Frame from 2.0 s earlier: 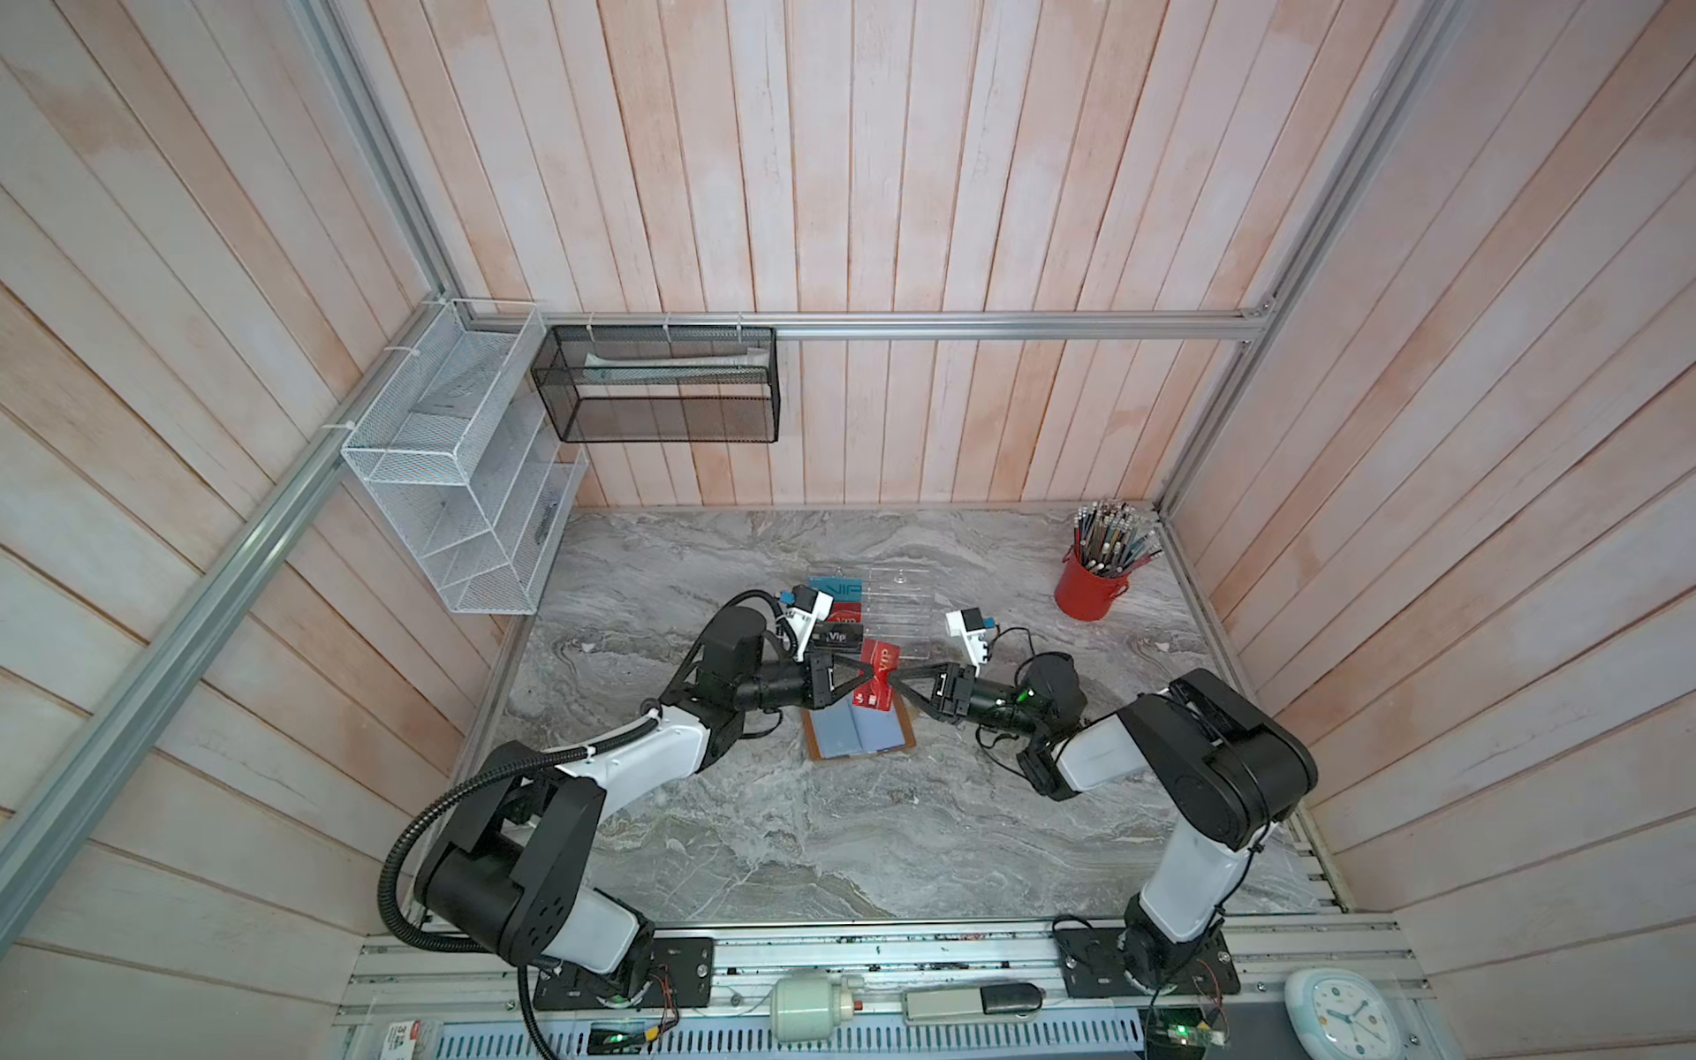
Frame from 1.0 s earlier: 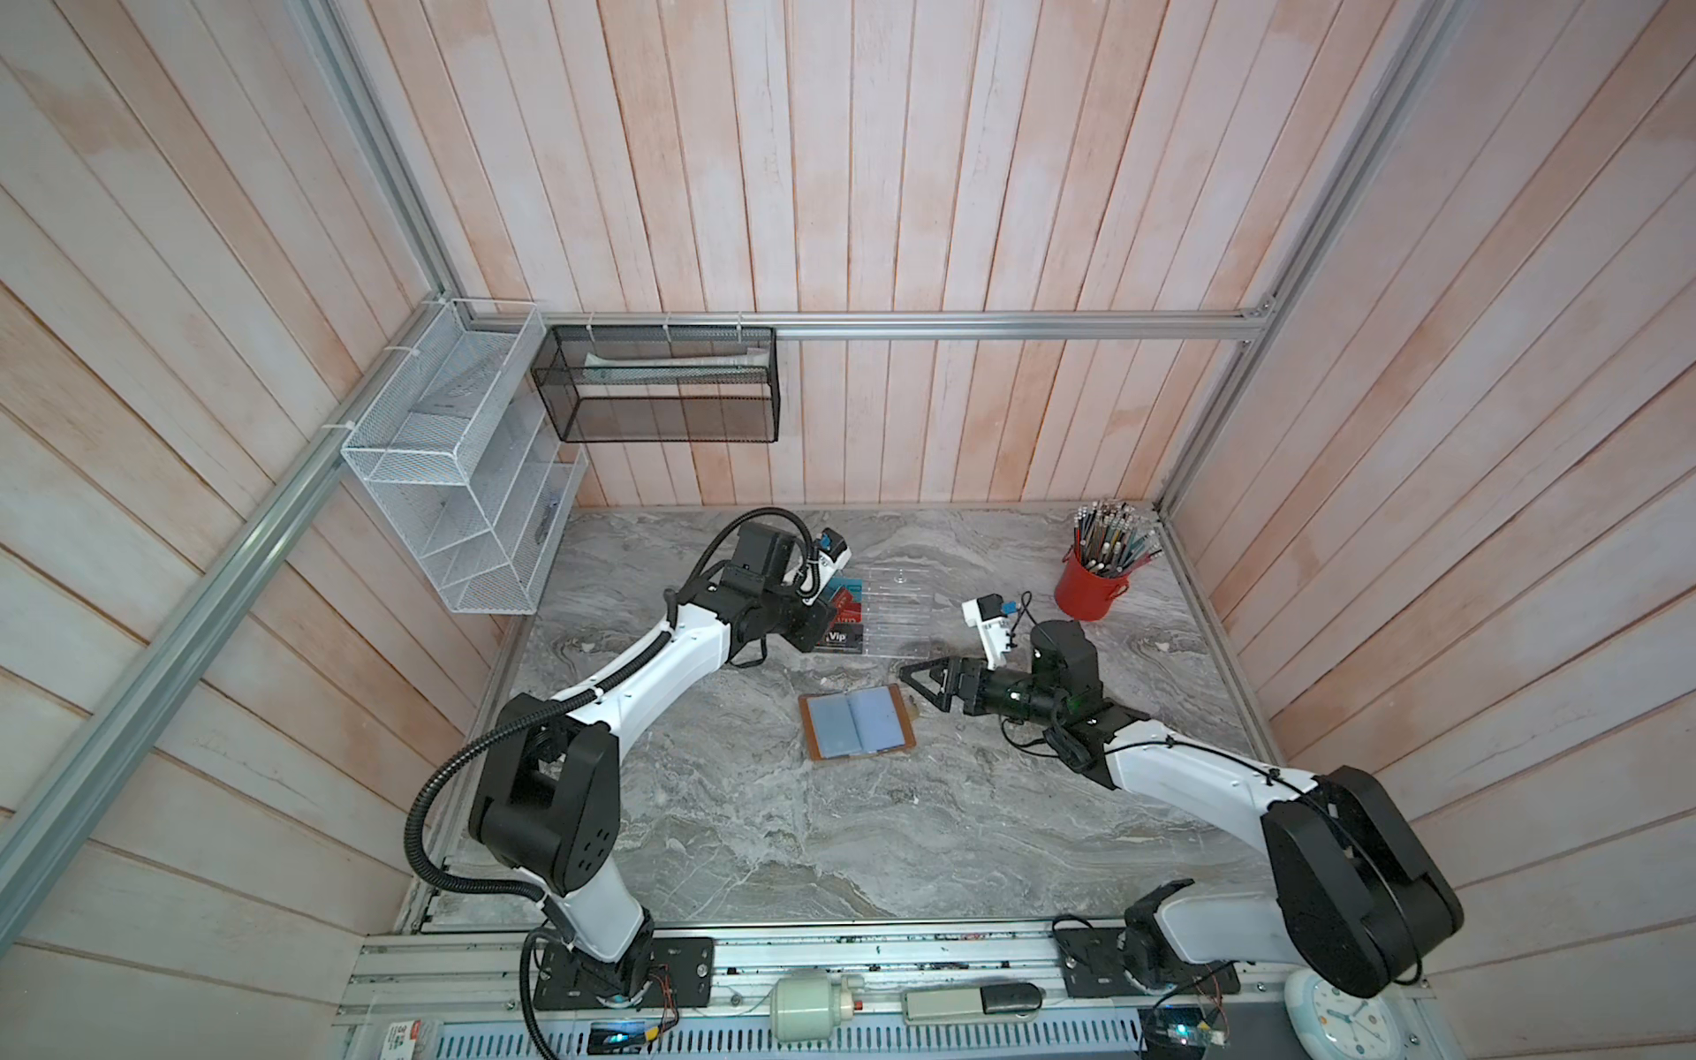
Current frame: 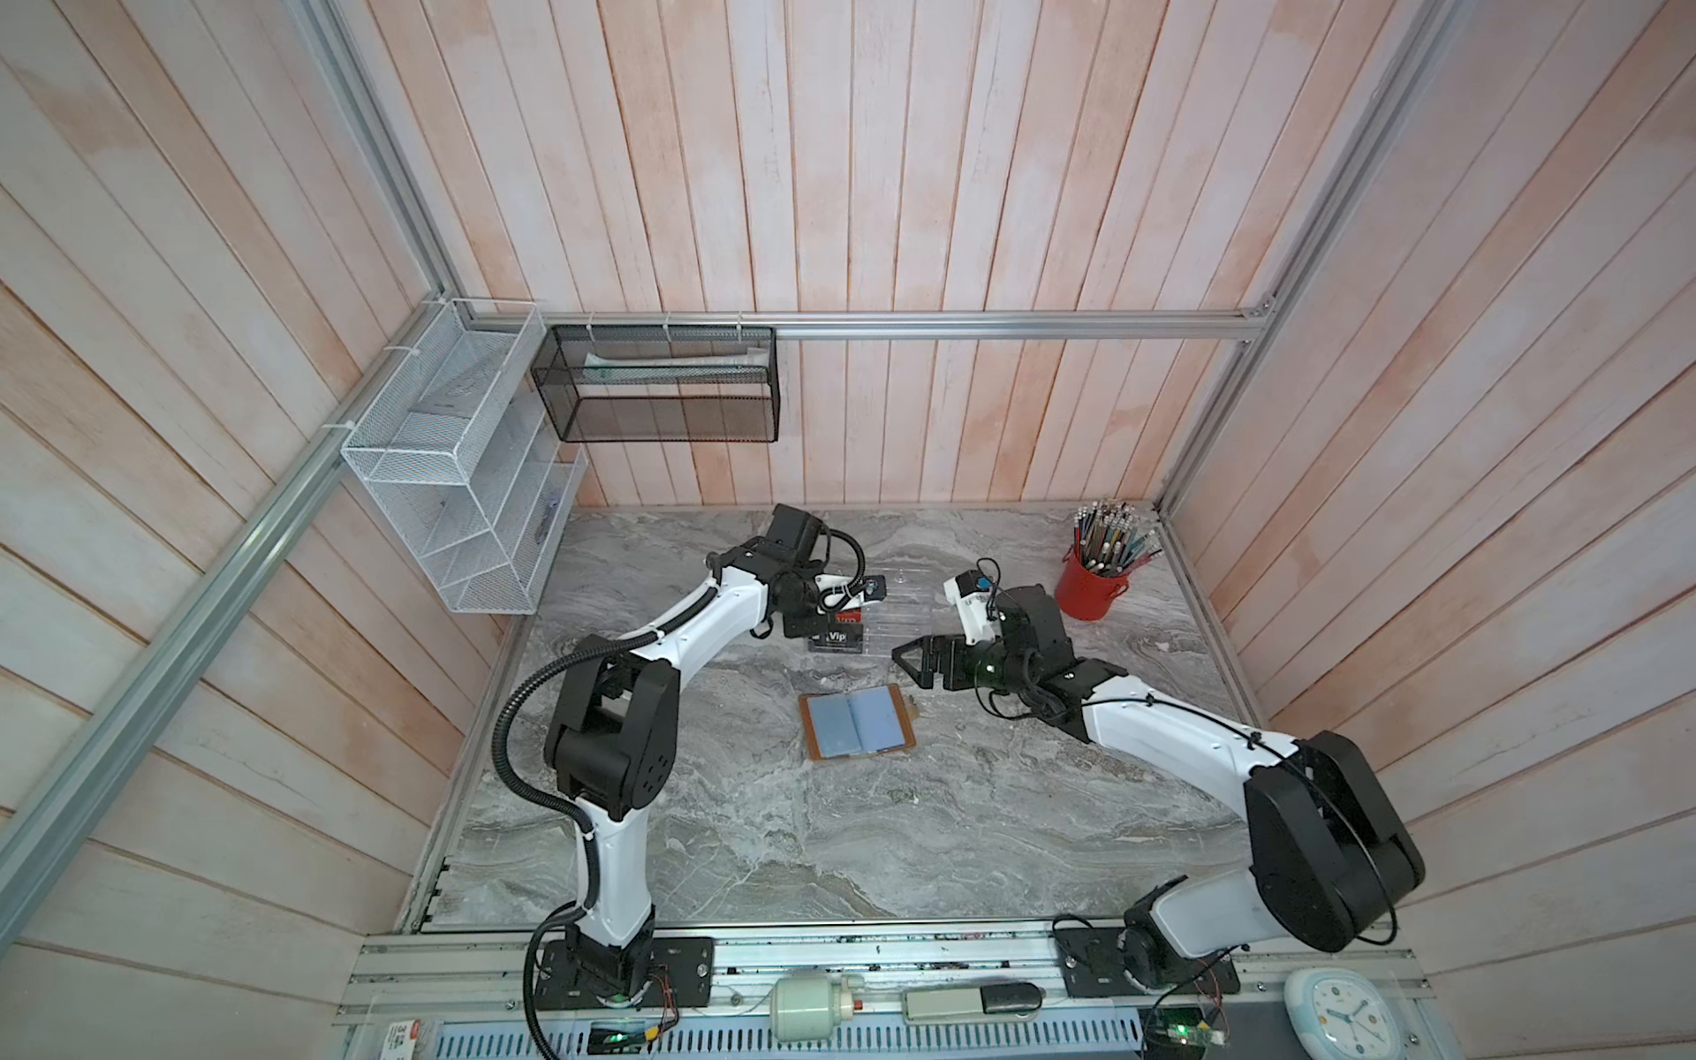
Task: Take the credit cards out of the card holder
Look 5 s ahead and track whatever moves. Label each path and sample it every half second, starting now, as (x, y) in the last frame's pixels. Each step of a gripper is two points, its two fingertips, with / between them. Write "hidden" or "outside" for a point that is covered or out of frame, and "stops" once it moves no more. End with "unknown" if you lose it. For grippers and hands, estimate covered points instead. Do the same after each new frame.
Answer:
robot's left gripper: (832, 610)/(832, 611) (832, 608)/(832, 610) (837, 611)/(837, 612) (839, 615)/(839, 616) (840, 609)/(840, 614) (837, 600)/(837, 613) (823, 543)/(837, 604) (772, 530)/(824, 566) (735, 565)/(784, 567) (733, 578)/(776, 573) (734, 582)/(775, 575)
robot's right gripper: (894, 654)/(938, 650) (891, 653)/(936, 650) (890, 649)/(934, 647) (890, 650)/(934, 647) (890, 649)/(933, 646) (894, 653)/(938, 650) (892, 646)/(935, 646) (856, 624)/(894, 628) (828, 607)/(863, 614) stops

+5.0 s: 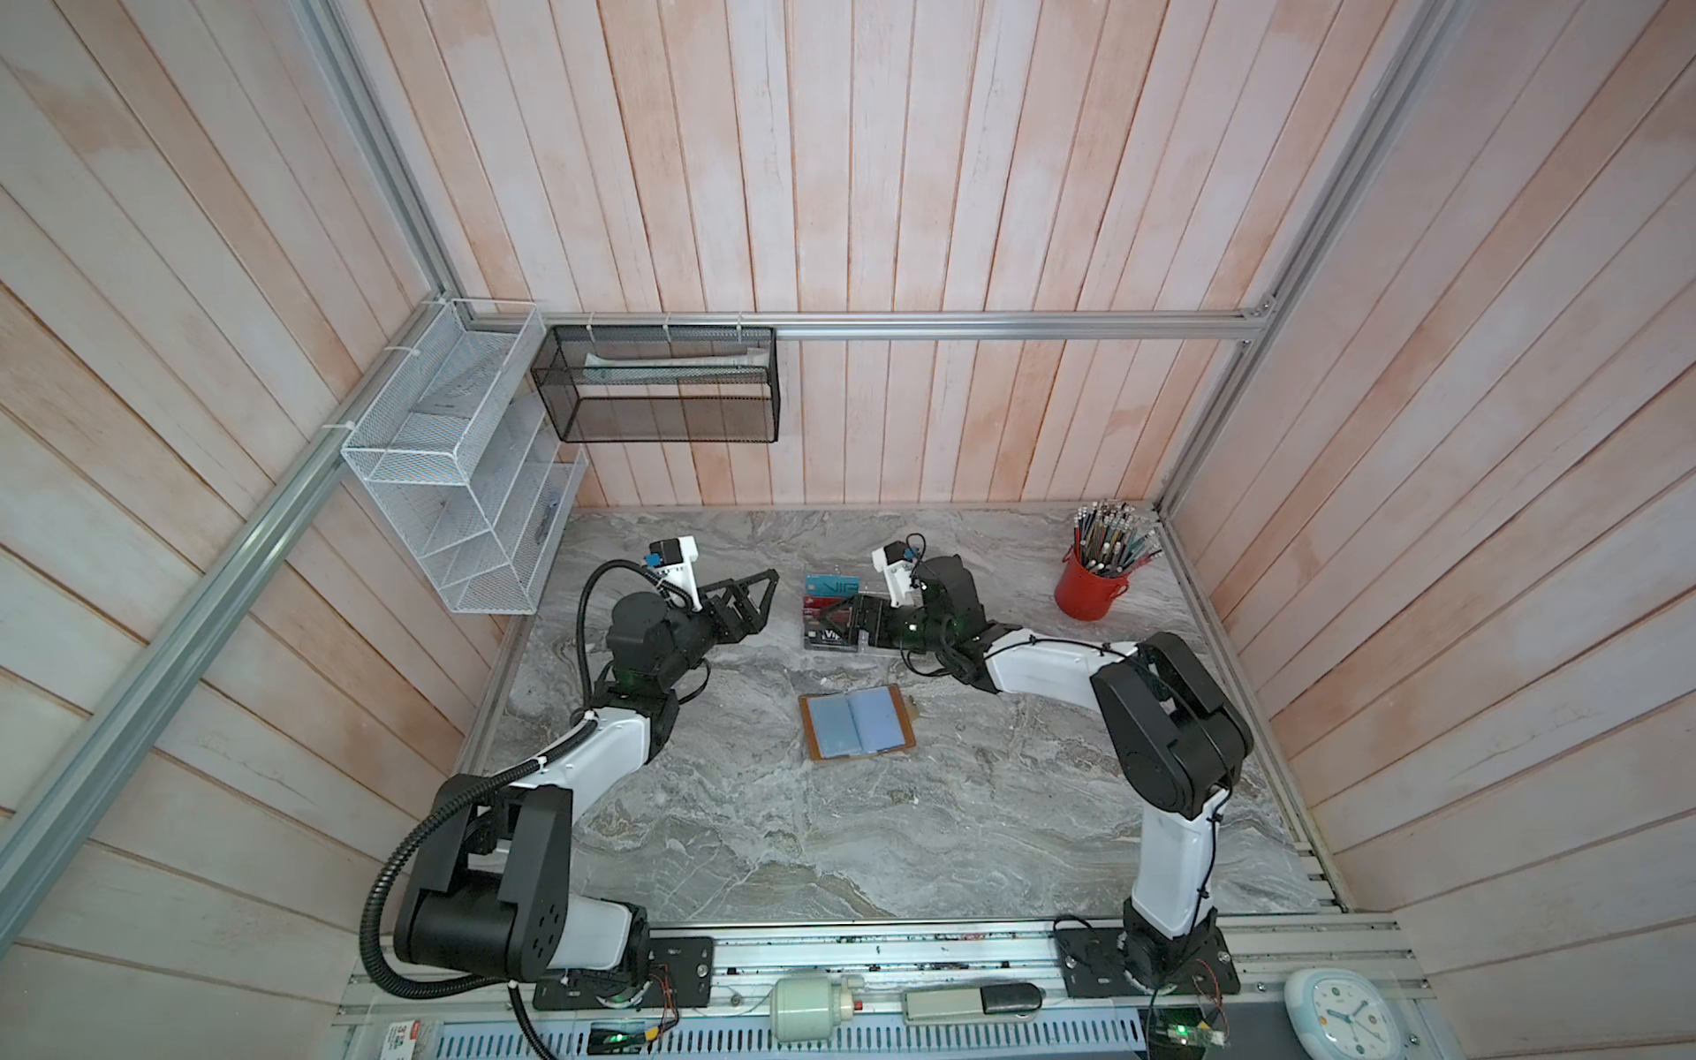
robot's left gripper: (734, 582)/(775, 575) (723, 585)/(762, 575) (717, 586)/(757, 576) (721, 591)/(760, 580) (726, 596)/(767, 584) (772, 670)/(804, 650) (817, 702)/(842, 667) (819, 714)/(844, 676) stops
robot's right gripper: (818, 616)/(853, 621) (799, 623)/(834, 626) (791, 605)/(825, 610) (794, 597)/(827, 602) (821, 622)/(855, 625) (865, 714)/(899, 715) (855, 747)/(888, 747) (863, 727)/(896, 734) (864, 713)/(894, 724) stops

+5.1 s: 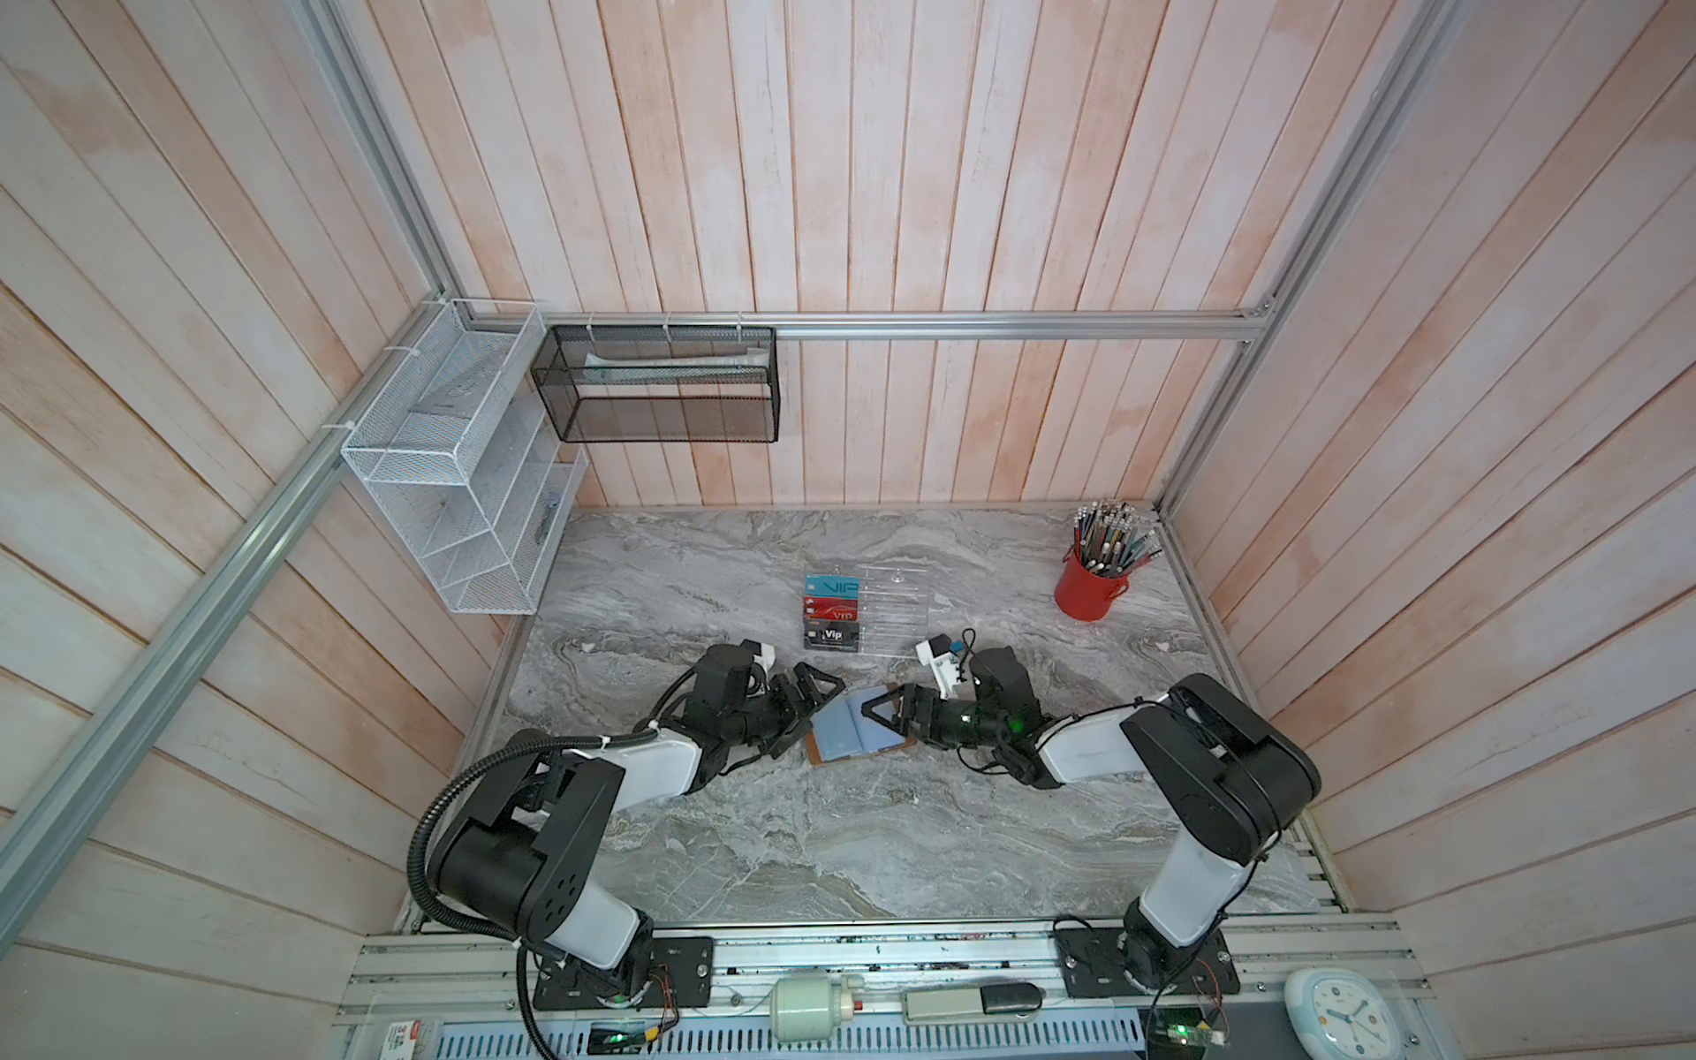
robot's left gripper: (812, 723)/(843, 686) (812, 727)/(845, 690) (814, 733)/(848, 697) (822, 730)/(854, 692) (828, 724)/(856, 684) (843, 709)/(868, 668) (857, 701)/(882, 660) (869, 699)/(894, 658) (869, 703)/(894, 662) (843, 698)/(866, 655) (830, 718)/(854, 674)

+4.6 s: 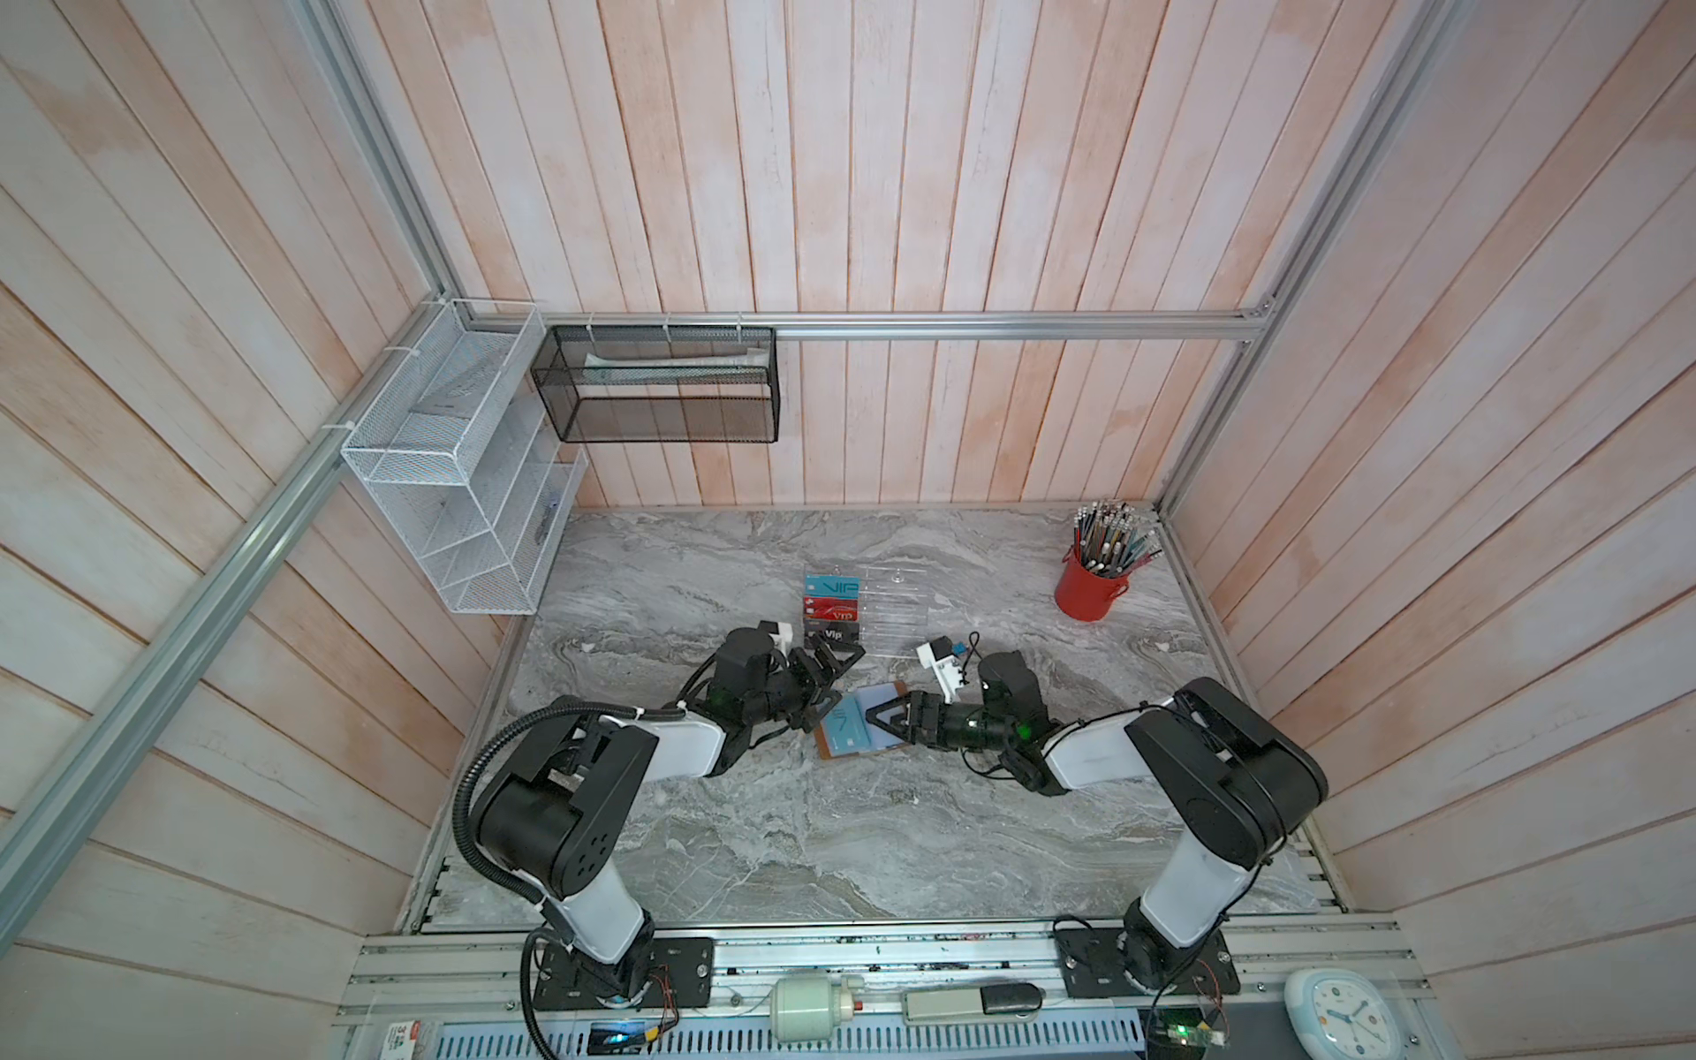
robot's left gripper: (840, 694)/(863, 652) (829, 717)/(853, 674) (825, 719)/(848, 676) (822, 721)/(845, 678) (814, 726)/(837, 682) stops
robot's right gripper: (868, 715)/(890, 723) (860, 721)/(877, 728) (854, 722)/(867, 728) (849, 726)/(862, 732) (850, 728)/(861, 734) (845, 731)/(856, 736) (846, 734)/(852, 737) (849, 735)/(851, 736) (852, 735)/(853, 735) stops

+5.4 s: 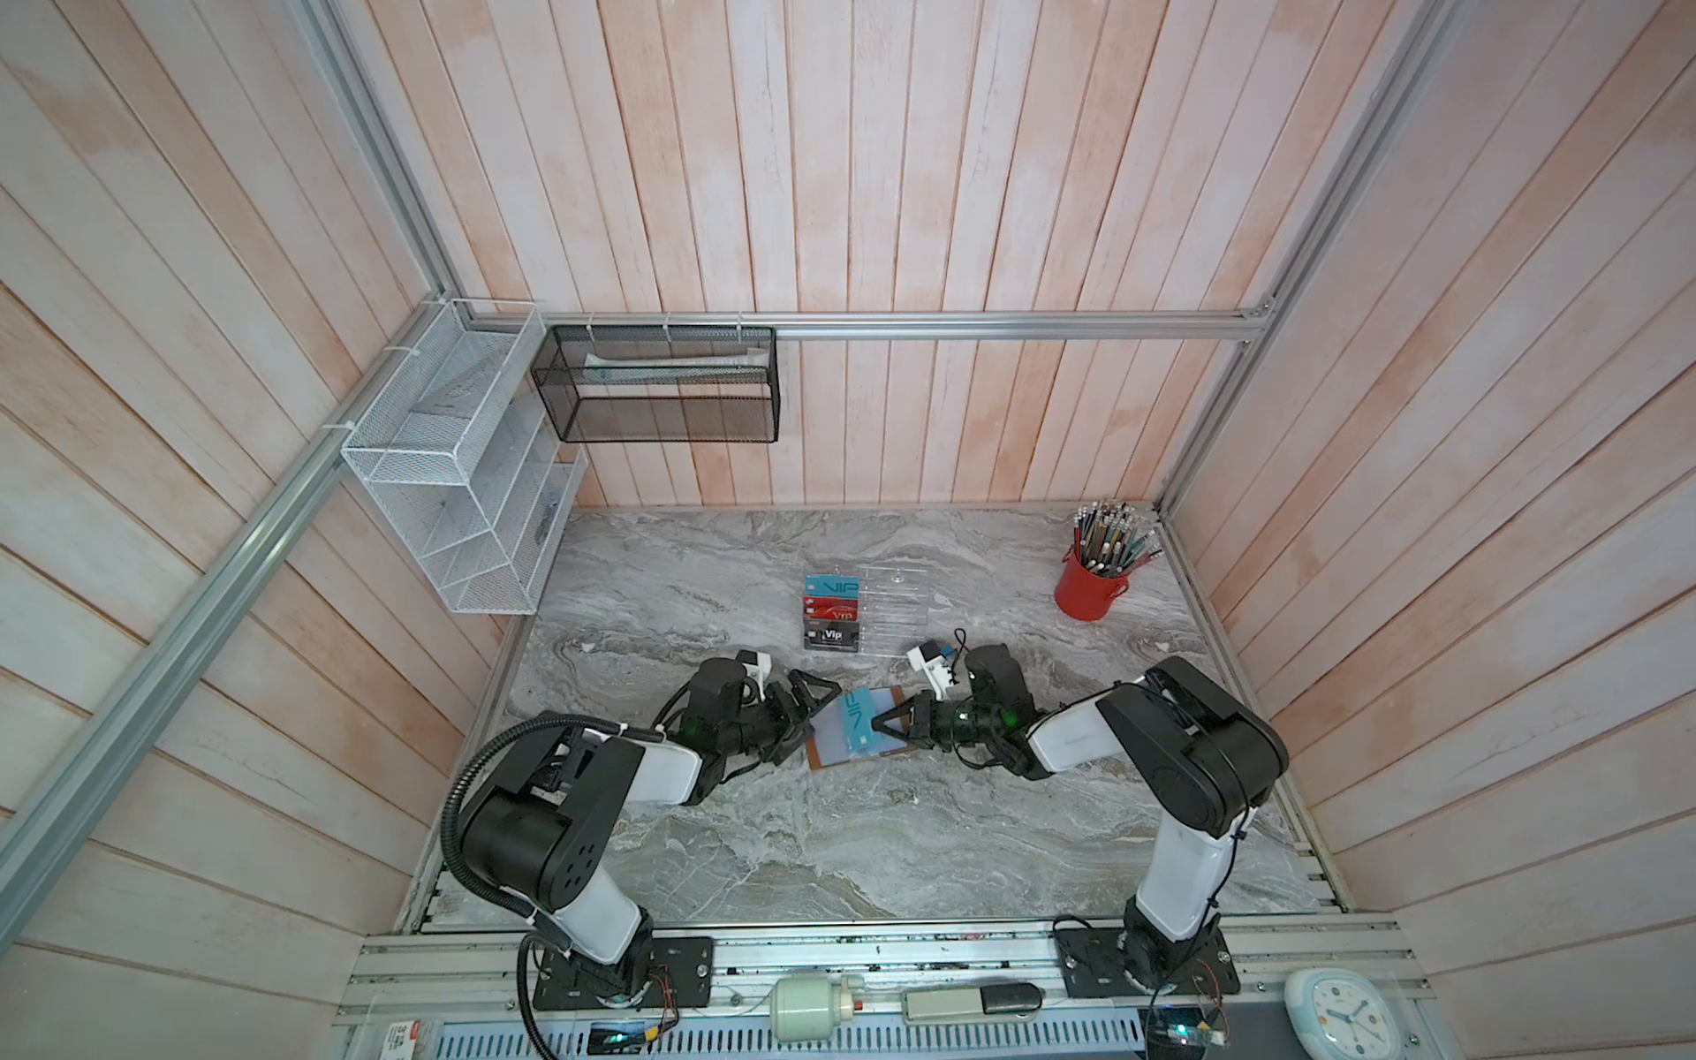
teal credit card: (869, 718) (866, 705) (866, 678) (868, 671) (867, 665) (869, 655) (869, 655) (872, 654) (871, 630) (847, 588) (840, 588)
robot's left gripper: (812, 728)/(839, 689) (805, 717)/(840, 687) (823, 676)/(863, 662) (842, 657)/(874, 654) (855, 659)/(875, 660) (864, 660)/(873, 661) (868, 662)/(870, 663) (870, 666)/(870, 666) (870, 634)/(871, 634) (839, 589)/(840, 589) (818, 597)/(818, 598)
robot's right gripper: (873, 724)/(874, 724) (881, 710)/(882, 710) (884, 685)/(884, 686) (888, 675)/(888, 675) (885, 676)/(885, 676) (889, 664)/(889, 664) (889, 664)/(888, 664) (889, 664)/(889, 667) (899, 660)/(907, 663) (904, 642)/(934, 642) (904, 637)/(948, 635)

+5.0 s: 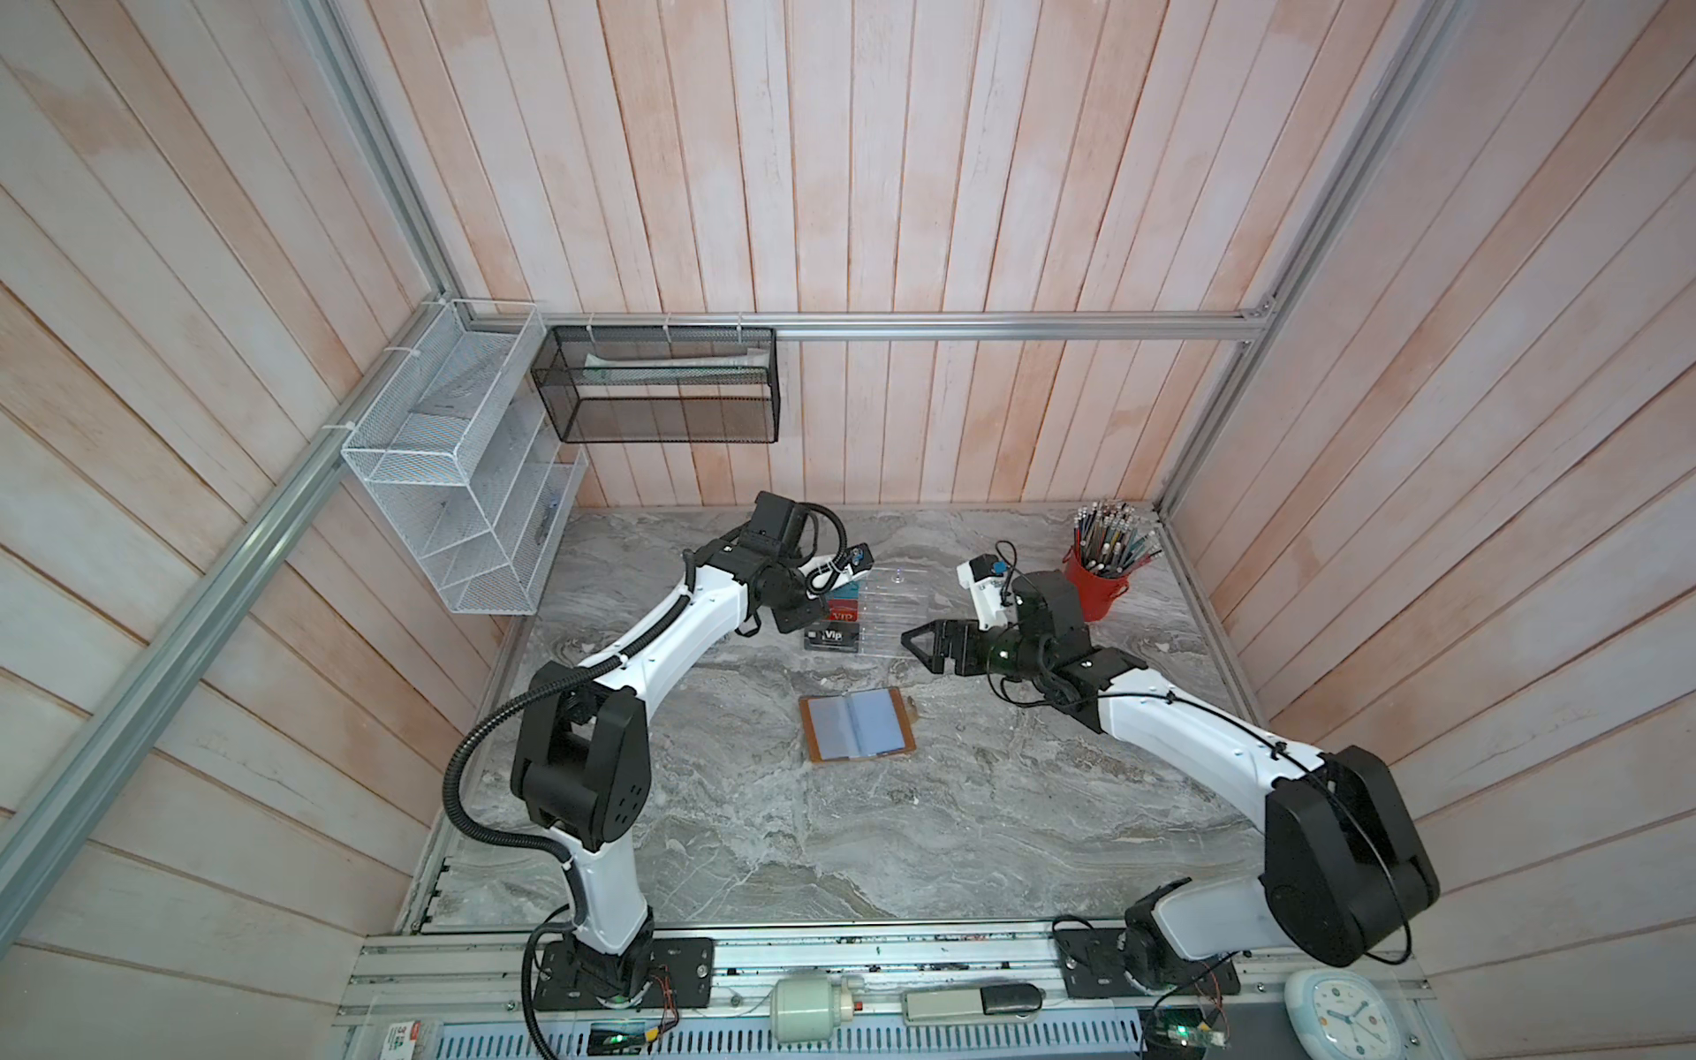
robot's left gripper: (818, 597)/(818, 598) (821, 579)/(821, 580) (824, 583)/(824, 584) (826, 588)/(826, 589) (824, 586)/(824, 587) (829, 585)/(829, 586) (829, 583)/(828, 584) (826, 581)/(825, 588) (827, 571)/(825, 589) (828, 523)/(833, 585) (786, 494)/(840, 542)
robot's right gripper: (904, 637)/(948, 635) (898, 625)/(945, 624) (897, 620)/(945, 619) (898, 627)/(945, 625) (904, 628)/(951, 627) (905, 629)/(950, 628) (905, 633)/(949, 632) (905, 634)/(949, 635) (904, 634)/(948, 634) (911, 633)/(959, 631) (871, 601)/(925, 580)

